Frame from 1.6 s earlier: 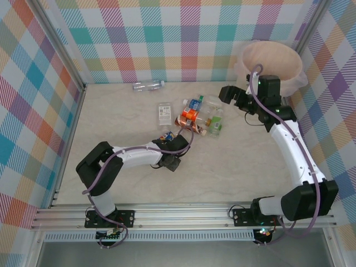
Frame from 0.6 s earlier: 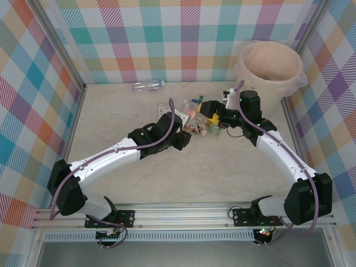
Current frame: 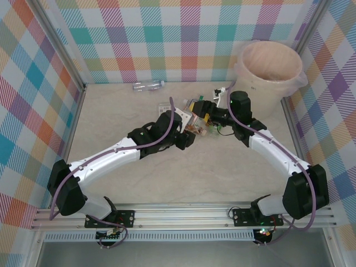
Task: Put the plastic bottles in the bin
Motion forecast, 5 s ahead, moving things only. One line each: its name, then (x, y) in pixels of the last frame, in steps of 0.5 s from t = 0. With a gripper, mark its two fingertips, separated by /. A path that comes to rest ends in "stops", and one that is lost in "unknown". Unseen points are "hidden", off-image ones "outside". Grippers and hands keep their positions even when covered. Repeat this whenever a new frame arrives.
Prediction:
clear bottle with dark green cap: (196, 117) (199, 119) (202, 120) (219, 105) (241, 85) (262, 66) (272, 62) hidden hidden hidden hidden
robot's left gripper: (186, 132)/(193, 135) (183, 130)/(193, 136) (170, 122)/(189, 128) (143, 121)/(165, 119) (132, 125)/(154, 120) (128, 129)/(150, 123) (125, 131)/(147, 124) (124, 132)/(146, 125) (123, 132)/(144, 125) (129, 135)/(150, 129) (138, 137)/(158, 135)
robot's right gripper: (190, 108)/(196, 113) (191, 108)/(196, 112) (197, 109)/(204, 112) (216, 97)/(225, 101) (243, 71)/(252, 76) (262, 49)/(271, 54) (279, 42)/(289, 48) (287, 52)/(299, 56) (284, 47)/(304, 54) (275, 49)/(296, 57) (264, 55)/(283, 63)

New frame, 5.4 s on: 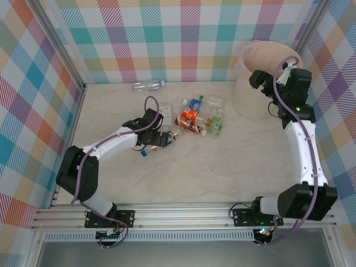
Pepsi bottle with blue cap: (165, 140) (165, 140) (167, 141) (170, 140) (177, 132) (192, 120) (199, 120) (200, 121) (201, 121) (219, 104) (237, 86)
robot's left gripper: (143, 136)/(162, 139) (149, 139)/(165, 147) (152, 144)/(165, 152) (154, 145)/(164, 150) (164, 142)/(173, 145) (185, 132)/(192, 133) (193, 132)/(199, 132) (194, 132)/(199, 133) (193, 132)/(202, 133) (184, 124)/(198, 125) (138, 124)/(157, 115)
robot's right gripper: (255, 75)/(272, 83) (253, 89)/(270, 98) (252, 89)/(269, 98) (231, 107)/(243, 116) (214, 116)/(225, 123) (201, 114)/(209, 120) (194, 103)/(202, 109) (195, 103)/(200, 106) (197, 103)/(203, 106) (205, 104)/(212, 107) (238, 78)/(247, 82)

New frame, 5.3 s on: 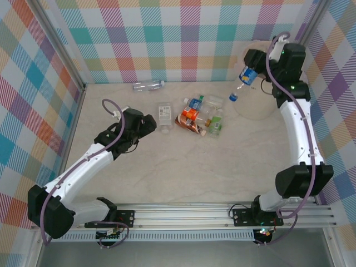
Pepsi bottle with blue cap: (248, 76) (265, 69) (275, 68) hidden hidden hidden hidden hidden hidden hidden hidden
robot's left gripper: (131, 131)/(149, 121) (130, 132)/(148, 122) (131, 134)/(149, 123) (133, 136)/(151, 125) (135, 136)/(153, 126) (135, 136)/(153, 126) (136, 137)/(153, 127) (136, 138)/(154, 128) (137, 139)/(155, 129) stops
robot's right gripper: (249, 53)/(259, 57) (281, 26)/(295, 30) (276, 49)/(289, 51) (267, 58)/(283, 59) (263, 57)/(283, 59) (262, 51)/(283, 56) (226, 76)/(247, 81) (211, 115)/(230, 120) (208, 128)/(222, 130) (209, 129)/(221, 131) (211, 130)/(220, 131)

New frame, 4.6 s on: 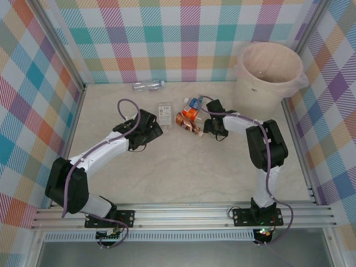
bottle with green label: hidden hidden (218, 109) (221, 94) (236, 74) (264, 62) (280, 54) hidden hidden hidden hidden
robot's left gripper: (138, 141)/(155, 131) (138, 141)/(156, 131) (139, 142)/(156, 131) (140, 142)/(157, 132) (141, 142)/(158, 132) (141, 142)/(158, 132) (140, 142)/(157, 132) (139, 141)/(156, 131) (141, 139)/(159, 130) (153, 124)/(172, 121) (156, 123)/(174, 125)
robot's right gripper: (208, 129)/(221, 131) (212, 130)/(221, 131) (213, 120)/(223, 121) (213, 105)/(224, 105) (228, 76)/(239, 76) (259, 64)/(270, 67) (275, 64)/(286, 67) (281, 63)/(298, 68) (276, 62)/(297, 68) (256, 74)/(273, 84) (254, 77)/(271, 87)

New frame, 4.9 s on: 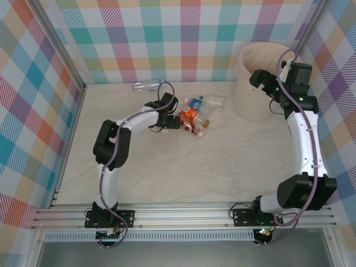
square clear bottle with white label: (165, 117) (165, 117) (162, 118) (180, 113) (191, 115) (193, 115) (196, 114) (213, 104) (243, 70) (266, 54) (272, 56)
robot's left gripper: (156, 124)/(174, 124) (156, 123)/(171, 124) (152, 127)/(167, 128) (168, 122)/(185, 126) (177, 121)/(193, 128) (179, 122)/(195, 129) (178, 121)/(198, 129) (165, 111)/(187, 116) (146, 114)/(168, 112) (143, 116)/(165, 113) (142, 118)/(165, 115)
robot's right gripper: (255, 77)/(272, 87) (247, 82)/(262, 91) (220, 95)/(234, 102) (194, 103)/(206, 110) (186, 104)/(195, 110) (188, 106)/(194, 109) (192, 106)/(199, 109) (214, 96)/(221, 99) (248, 63)/(256, 67) (274, 44)/(281, 51) (282, 46)/(288, 53)

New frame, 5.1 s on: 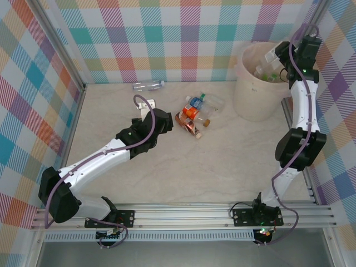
square clear bottle with white label: (273, 57) (267, 78) (267, 78) hidden (267, 78) stops
robot's left gripper: (142, 118)/(164, 115) (142, 119)/(164, 115) (142, 121)/(164, 117) (141, 124)/(162, 118) (142, 126)/(161, 119) (137, 133)/(155, 123) (136, 135)/(154, 124) (137, 135)/(154, 125) (137, 136)/(155, 126) stops
robot's right gripper: (282, 47)/(289, 55) (286, 51)/(297, 65) (283, 50)/(295, 65) (263, 52)/(278, 64) (229, 86)/(243, 90) (187, 124)/(204, 121) (177, 135)/(194, 129) (178, 131)/(193, 126) (176, 129)/(189, 125) (183, 137)/(191, 135) (189, 137)/(196, 135)

